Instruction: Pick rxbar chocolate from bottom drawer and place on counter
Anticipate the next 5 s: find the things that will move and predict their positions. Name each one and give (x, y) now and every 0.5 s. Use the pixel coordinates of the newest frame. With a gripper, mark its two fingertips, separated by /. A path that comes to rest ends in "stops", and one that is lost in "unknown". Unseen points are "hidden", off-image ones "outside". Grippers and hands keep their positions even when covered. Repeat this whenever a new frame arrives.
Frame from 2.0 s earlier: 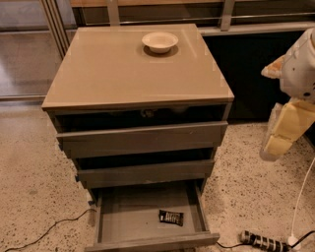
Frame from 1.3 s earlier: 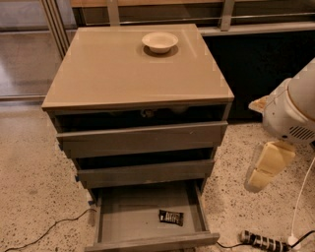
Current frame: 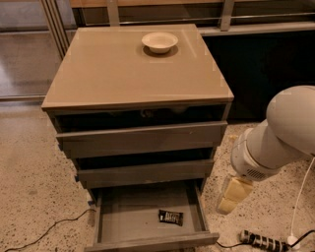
robot gripper with yellow fingers: (222, 211)/(230, 138) (209, 216)/(213, 148) (199, 216)/(200, 152) (193, 216)/(191, 156) (190, 220)/(188, 162) (189, 225)/(187, 170) (184, 231)/(183, 178) (179, 235)/(178, 184) (176, 236)/(175, 187) (173, 238)/(171, 191) (171, 239)/(170, 194)

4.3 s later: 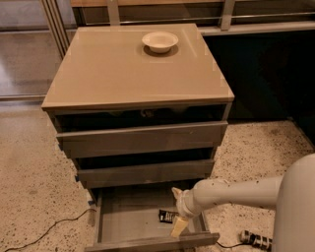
robot gripper with yellow fingers: (174, 237)/(173, 189) (171, 239)/(170, 193) (170, 240)/(171, 196) (171, 240)/(172, 197) (172, 240)/(173, 197) (172, 240)/(173, 199) (171, 238)/(173, 201) (171, 234)/(172, 204) (171, 233)/(172, 205) (168, 233)/(170, 205) (167, 233)/(169, 206)

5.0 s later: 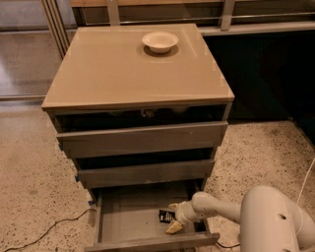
robot gripper with yellow fingers: (167, 233)/(169, 206) (168, 231)/(170, 205) (167, 228)/(170, 203) (169, 227)/(172, 203) (171, 227)/(174, 203) (172, 228)/(174, 206) (173, 228)/(175, 208) (173, 226)/(174, 210) (172, 224)/(174, 210) (172, 223)/(174, 209) (173, 220)/(174, 207)

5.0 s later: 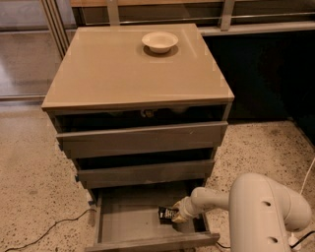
black RXBAR chocolate bar: (171, 214) (176, 212) (181, 208) (185, 203) (185, 201) (188, 195) (193, 191) (197, 187) (198, 183) (199, 177) (200, 168)
robot gripper with yellow fingers: (173, 220)/(174, 207) (177, 218)/(178, 204) (184, 215)/(185, 200) (187, 210)/(188, 195) (187, 208)/(188, 192) (190, 202)/(191, 187) (195, 198)/(196, 183) (199, 195)/(200, 179) (201, 191)/(201, 175) (202, 185)/(201, 168) (204, 175)/(203, 159)

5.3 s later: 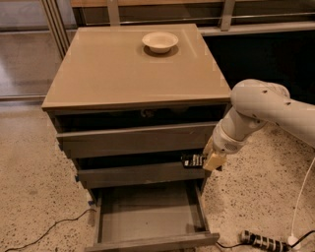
black RXBAR chocolate bar: (202, 161) (201, 159) (201, 151) (202, 137) (204, 122) (203, 103) (195, 95) (189, 94) (182, 93) (176, 88) (168, 82)
robot gripper with yellow fingers: (206, 169)/(205, 152) (205, 167)/(204, 150) (205, 159)/(204, 142) (206, 145)/(204, 128) (210, 129)/(207, 112) (210, 111)/(206, 93) (201, 103)/(198, 85) (195, 101)/(191, 84) (188, 100)/(185, 83) (182, 95)/(178, 79) (174, 89)/(171, 73)

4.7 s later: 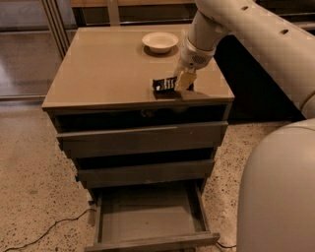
black RXBAR chocolate bar: (173, 84) (166, 82) (161, 83) (161, 83) (161, 83) (162, 83) stops
robot gripper with yellow fingers: (179, 91)/(176, 75) (171, 88)/(169, 73) (167, 89)/(165, 74) (165, 89)/(164, 74) (165, 89)/(164, 74) (166, 89)/(165, 74) (166, 89)/(166, 74) (167, 89)/(167, 75) (167, 89)/(168, 75) (167, 90)/(168, 74) (167, 93)/(169, 71)

